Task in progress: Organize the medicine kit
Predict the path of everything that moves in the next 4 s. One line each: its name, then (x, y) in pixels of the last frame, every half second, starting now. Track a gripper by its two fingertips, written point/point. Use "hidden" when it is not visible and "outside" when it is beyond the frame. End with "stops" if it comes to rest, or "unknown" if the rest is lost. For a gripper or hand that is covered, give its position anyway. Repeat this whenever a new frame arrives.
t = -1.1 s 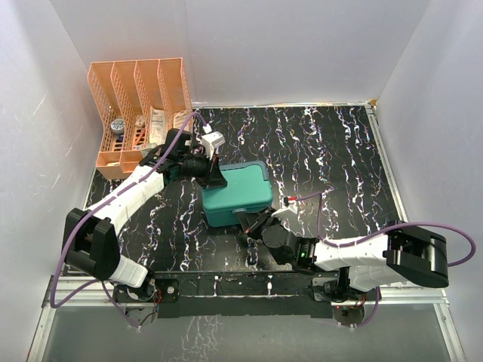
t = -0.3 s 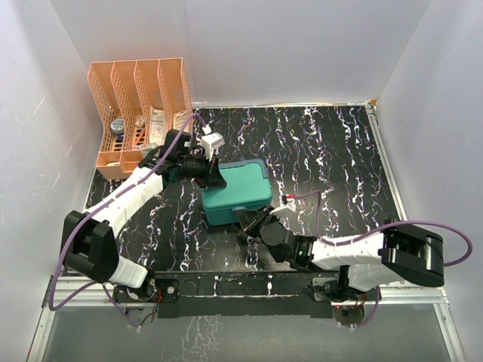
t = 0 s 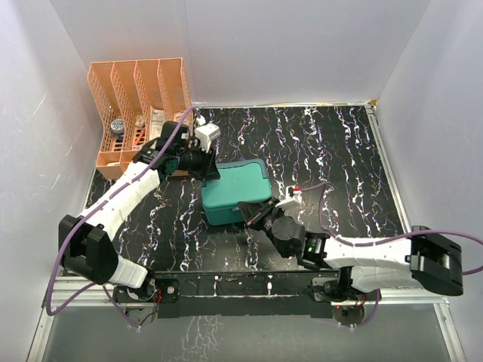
teal medicine box: (236, 192) (235, 192) (235, 192) (243, 195) (244, 195) (246, 195) (251, 194) stops
robot's left gripper: (216, 174)/(220, 176) (172, 158)/(180, 159) (180, 177)/(185, 177) (202, 171)/(207, 172) (200, 174)/(204, 175) (206, 182)/(207, 182) (212, 178)/(217, 179) (186, 167)/(210, 174) (180, 175)/(204, 181)
robot's right gripper: (239, 202)/(240, 202) (282, 167)/(284, 168) (298, 175)/(300, 176) (297, 179)/(299, 179) (298, 182)/(299, 182) (293, 188)/(294, 188) (293, 189)/(295, 189) (301, 175)/(327, 185) (301, 180)/(327, 190)

